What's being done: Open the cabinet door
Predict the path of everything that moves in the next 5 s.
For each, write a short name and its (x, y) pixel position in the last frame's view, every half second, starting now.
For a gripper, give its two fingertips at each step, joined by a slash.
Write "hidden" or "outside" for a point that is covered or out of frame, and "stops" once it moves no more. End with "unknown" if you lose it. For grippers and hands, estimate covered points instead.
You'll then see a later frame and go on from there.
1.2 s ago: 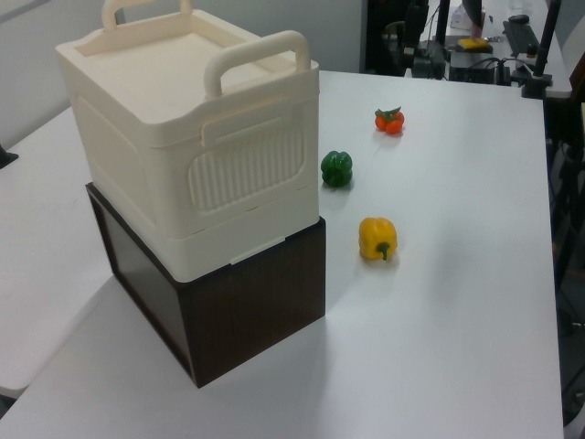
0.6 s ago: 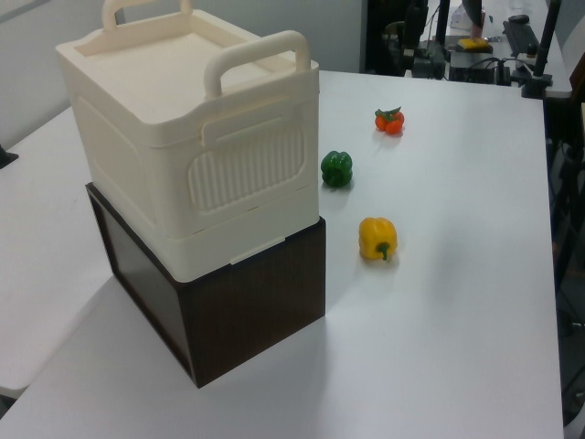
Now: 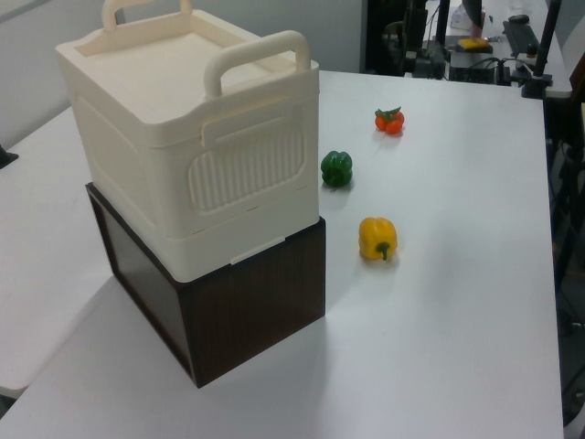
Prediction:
gripper: (406, 61)/(407, 73) (393, 79)/(410, 92) (376, 100)/(393, 111) (356, 111)/(369, 119) (332, 116)/(342, 124) (315, 120)/(326, 129) (310, 122)/(321, 131) (299, 120)/(310, 130) (301, 124)/(307, 129) (311, 121)/(317, 126) (326, 115)/(331, 119)

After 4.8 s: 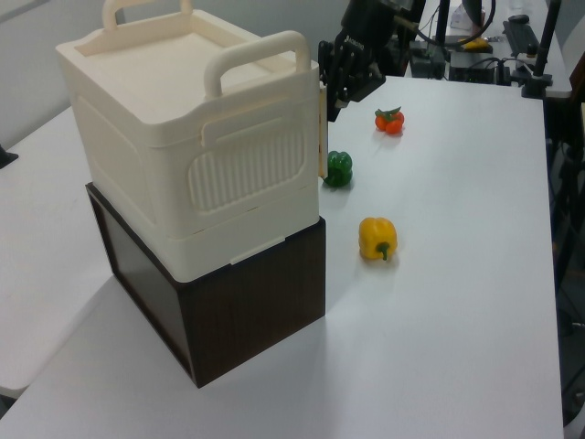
cream cabinet door: (274, 110) (282, 105) (291, 98) (294, 89) (294, 86) (294, 85) (294, 84) (292, 80) stops
gripper: (321, 117)/(327, 121) (336, 109)/(341, 113) (352, 96)/(357, 100) (354, 79)/(365, 88) (360, 55)/(372, 67) (362, 50)/(379, 63) (346, 48)/(361, 63) (350, 42)/(362, 56) (342, 29)/(347, 45) (385, 28)/(393, 39) (452, 14)/(465, 17)

